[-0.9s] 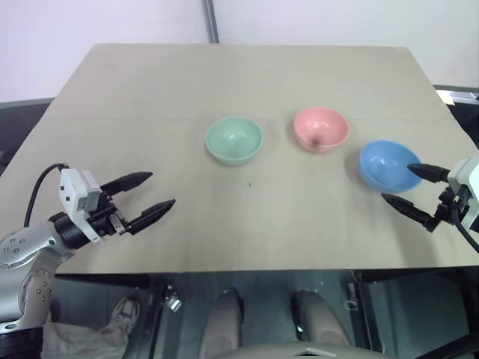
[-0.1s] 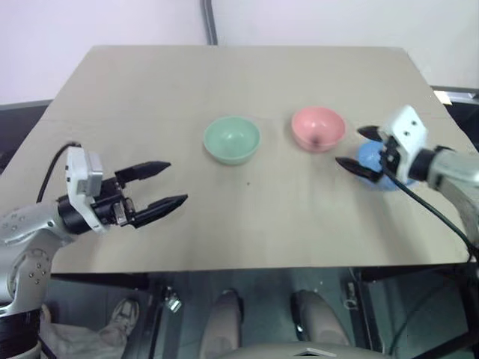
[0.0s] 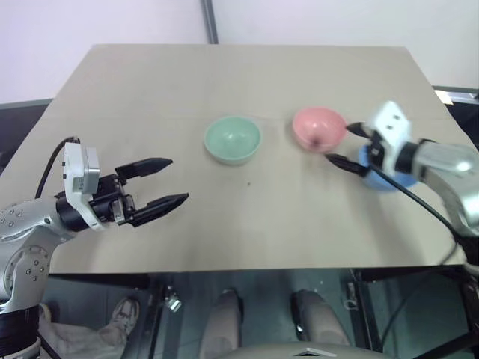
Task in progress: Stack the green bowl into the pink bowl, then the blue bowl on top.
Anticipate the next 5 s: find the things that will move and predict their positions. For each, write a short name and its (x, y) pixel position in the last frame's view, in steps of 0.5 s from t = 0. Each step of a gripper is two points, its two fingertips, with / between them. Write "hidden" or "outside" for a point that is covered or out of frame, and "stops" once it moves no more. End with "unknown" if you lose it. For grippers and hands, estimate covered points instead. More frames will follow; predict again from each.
pink bowl: (320, 130) (318, 126) (282, 159) (259, 181) (259, 182) (258, 181) (257, 180) (259, 181) (252, 182) (257, 177) (257, 177)
green bowl: (234, 141) (234, 141) (231, 140) (232, 138) (233, 135) (229, 130) (228, 133) (245, 158) (251, 177) (257, 173) (258, 173)
left gripper: (174, 161)/(189, 194) (176, 170)/(190, 206) (173, 174)/(187, 209) (168, 154)/(185, 188) (187, 127)/(197, 160) (210, 132)/(211, 151) (224, 139)/(219, 150) (239, 156)/(229, 173) (250, 169)/(238, 188) (237, 145)/(234, 180) (231, 135)/(232, 179)
right gripper: (345, 127)/(324, 155) (318, 137)/(306, 150) (276, 173)/(270, 185) (271, 175)/(265, 199) (295, 156)/(285, 189) (313, 155)/(298, 186) (325, 154)/(307, 184) (333, 152)/(312, 184) (342, 151)/(317, 185) (376, 156)/(350, 181) (374, 167)/(360, 178)

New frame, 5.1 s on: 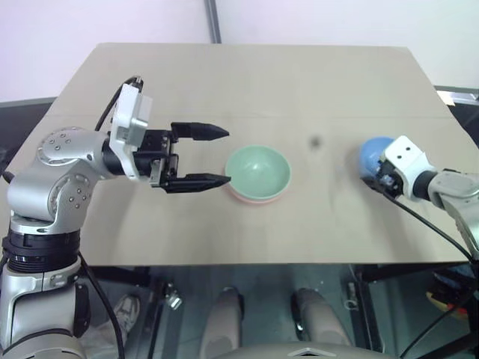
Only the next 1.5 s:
blue bowl: (388, 161) (370, 145) (288, 140) (261, 157)
left gripper: (230, 134)/(231, 179) (227, 144)/(229, 185) (197, 165)/(200, 205) (179, 169)/(182, 208)
right gripper: (372, 169)/(361, 178) (352, 162)/(342, 168) (279, 160)/(269, 171) (253, 174)/(246, 188)

